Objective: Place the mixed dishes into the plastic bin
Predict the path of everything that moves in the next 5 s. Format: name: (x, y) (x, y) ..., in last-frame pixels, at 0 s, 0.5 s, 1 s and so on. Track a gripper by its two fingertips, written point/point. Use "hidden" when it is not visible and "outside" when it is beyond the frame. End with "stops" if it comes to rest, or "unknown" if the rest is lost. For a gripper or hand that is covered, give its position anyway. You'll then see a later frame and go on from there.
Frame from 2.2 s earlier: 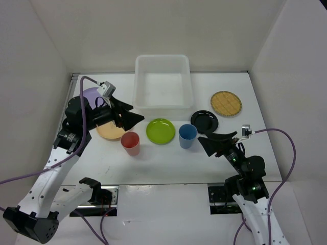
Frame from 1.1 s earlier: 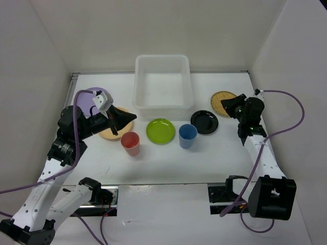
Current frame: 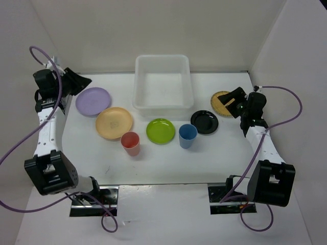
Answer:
purple plate: (93, 101) (93, 101) (93, 101) (93, 101) (93, 101) (93, 87) (117, 67) (158, 62) (161, 70) (163, 78) (165, 82)
robot's left gripper: (88, 82)/(91, 80) (79, 103)/(87, 93) (75, 112)/(83, 104) (77, 113)/(82, 108) (79, 110)/(79, 110) (74, 98)/(74, 98) (103, 69)/(103, 69) (145, 64)/(145, 64) (145, 72)/(145, 72) (147, 80)/(147, 80) (149, 85)/(149, 85)
robot's right gripper: (219, 97)/(227, 105) (219, 81)/(228, 88) (206, 84)/(217, 90) (207, 84)/(218, 90) (208, 84)/(219, 90) (209, 83)/(221, 89) (210, 82)/(222, 89) (213, 81)/(224, 88) stops

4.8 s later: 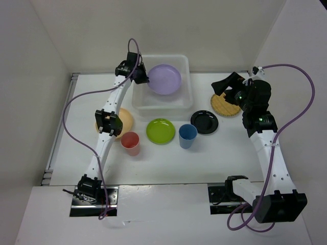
purple plate: (165, 79) (167, 88) (167, 91) stops
light orange plate: (114, 123) (114, 123) (114, 123) (114, 123) (114, 123) (114, 123) (114, 123) (114, 122) (111, 112) (103, 87) (139, 63)
robot's left gripper: (149, 82)/(149, 82) (151, 87)/(151, 87) (147, 86)/(153, 86) (133, 59)/(142, 59) (88, 102)/(103, 99) (94, 130)/(103, 124) (97, 133)/(102, 128) (98, 133)/(100, 130) (95, 124)/(95, 124) (84, 96)/(84, 96) (123, 70)/(123, 70)
robot's right gripper: (213, 83)/(225, 90) (213, 85)/(224, 92) (213, 85)/(224, 92) (213, 86)/(224, 93) (211, 88)/(222, 94) (207, 90)/(219, 96) stops

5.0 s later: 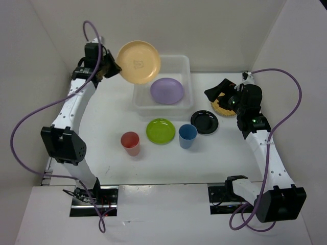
light orange plate: (138, 62) (151, 70) (162, 74) (166, 88) stops
robot's left gripper: (120, 69)/(120, 69) (138, 75)/(138, 75) (146, 76)/(146, 76) (151, 88)/(151, 88) (147, 90)/(151, 89) (123, 42)/(133, 39) (96, 66)/(108, 63) (79, 94)/(94, 91) stops
robot's right gripper: (206, 91)/(217, 97) (207, 90)/(219, 96) (208, 90)/(219, 96) (208, 90)/(220, 96) (208, 90)/(220, 96) (211, 97)/(222, 106) (218, 104)/(225, 115) (220, 109)/(224, 122) (222, 112)/(222, 123) (228, 108)/(226, 118) (228, 109)/(227, 114)

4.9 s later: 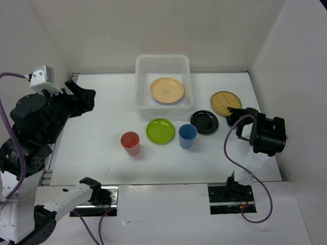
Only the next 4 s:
woven bamboo plate: (226, 104) (227, 101) (225, 95) (179, 71) (164, 77) (161, 83) (162, 86) (164, 89) (167, 90)
robot's right gripper: (228, 108)/(227, 115) (228, 111)/(228, 111) (234, 101)/(234, 101) (190, 72)/(190, 72) (168, 90)/(168, 90) (170, 86)/(170, 86) (170, 89)/(171, 89) (168, 92)/(178, 98) (168, 91)/(179, 97)

